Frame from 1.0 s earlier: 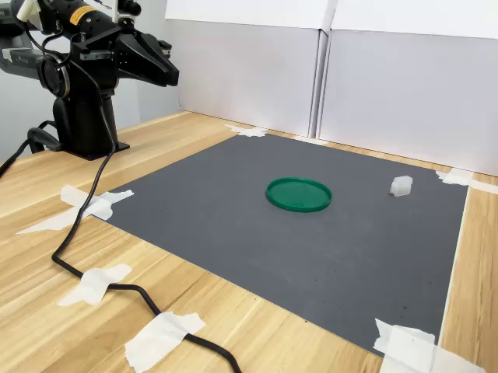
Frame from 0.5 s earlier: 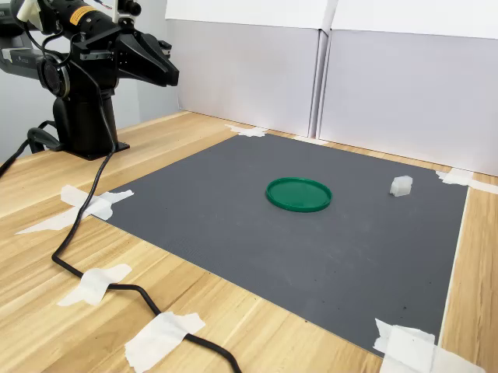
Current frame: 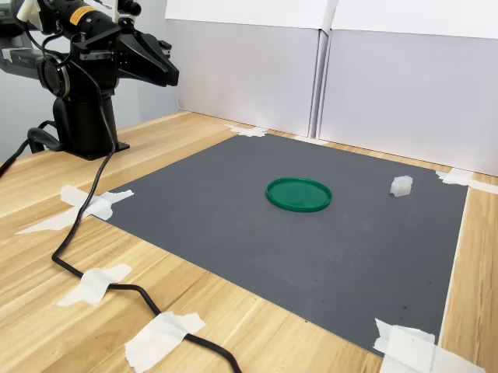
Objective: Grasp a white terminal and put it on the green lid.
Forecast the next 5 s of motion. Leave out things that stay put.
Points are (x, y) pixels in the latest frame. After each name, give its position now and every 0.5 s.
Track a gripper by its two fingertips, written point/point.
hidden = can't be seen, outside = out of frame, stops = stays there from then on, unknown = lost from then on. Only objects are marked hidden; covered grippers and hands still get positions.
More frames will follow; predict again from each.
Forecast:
black robot gripper: (165, 84)/(175, 82) (165, 84)/(175, 83) (165, 85)/(175, 83) (164, 82)/(174, 80) (159, 64)/(170, 64) (209, 42)/(220, 40) (273, 79)/(281, 73) (336, 116)/(343, 105) (372, 142)/(376, 129) (389, 161)/(392, 147) (403, 178)/(404, 164)

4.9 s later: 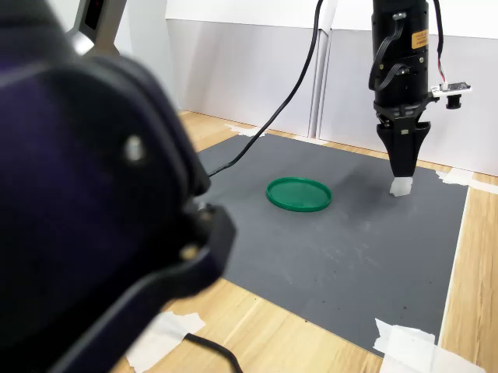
white terminal: (401, 186) (401, 186) (399, 186) (395, 168) (352, 128) (319, 126) (309, 156) (299, 185) stops
black robot gripper: (403, 176)/(404, 162) (405, 188)/(405, 173) (406, 194)/(406, 182) (403, 173)/(403, 166) (359, 132)/(360, 125) (325, 130)/(327, 122) (314, 158)/(318, 147) (304, 186)/(309, 173) (279, 76)/(285, 69) (225, 32)/(229, 26) (203, 49)/(207, 42)

